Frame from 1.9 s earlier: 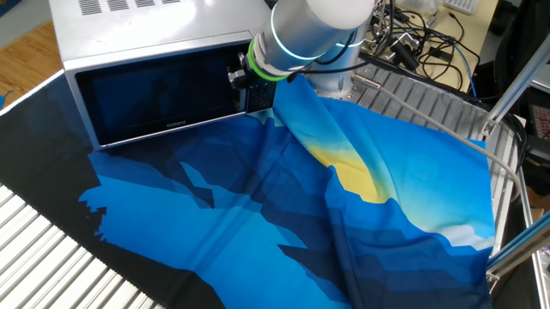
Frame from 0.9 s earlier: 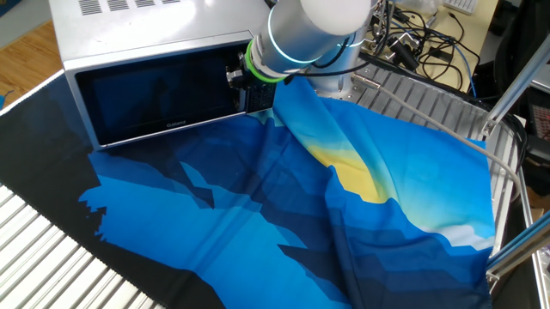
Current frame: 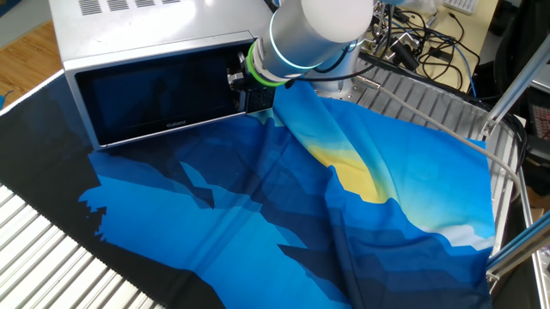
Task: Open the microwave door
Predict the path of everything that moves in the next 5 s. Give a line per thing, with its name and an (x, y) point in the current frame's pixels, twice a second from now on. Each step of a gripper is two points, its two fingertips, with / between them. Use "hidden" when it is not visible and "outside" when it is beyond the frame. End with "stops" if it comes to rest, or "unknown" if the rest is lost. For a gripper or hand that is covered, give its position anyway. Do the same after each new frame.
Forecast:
gripper: (241, 85)/(246, 84) (240, 86)/(245, 86) (240, 88)/(244, 87) (238, 90)/(243, 89) (238, 92)/(243, 92) (240, 101)/(240, 101) (239, 95)/(241, 95) (233, 91)/(249, 88) (230, 83)/(247, 80) (231, 80)/(247, 77) (236, 81)/(244, 79)

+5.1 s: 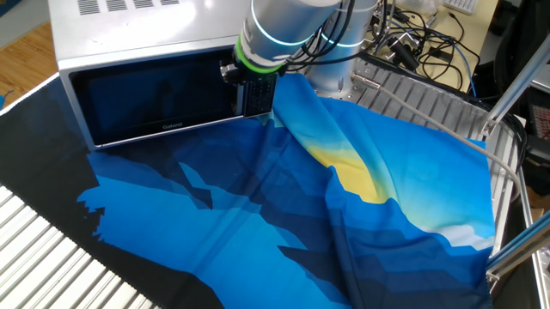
microwave door with dark window: (160, 94) (160, 96) (161, 98) (160, 103) stops
gripper: (236, 81)/(244, 79) (239, 84)/(244, 83) (241, 94)/(246, 93) (235, 103)/(241, 102) (229, 111)/(242, 109) (204, 134)/(240, 124) (220, 132)/(248, 119) (252, 127)/(259, 122) (276, 123)/(276, 123) (292, 115)/(292, 115) (292, 120)/(292, 120)

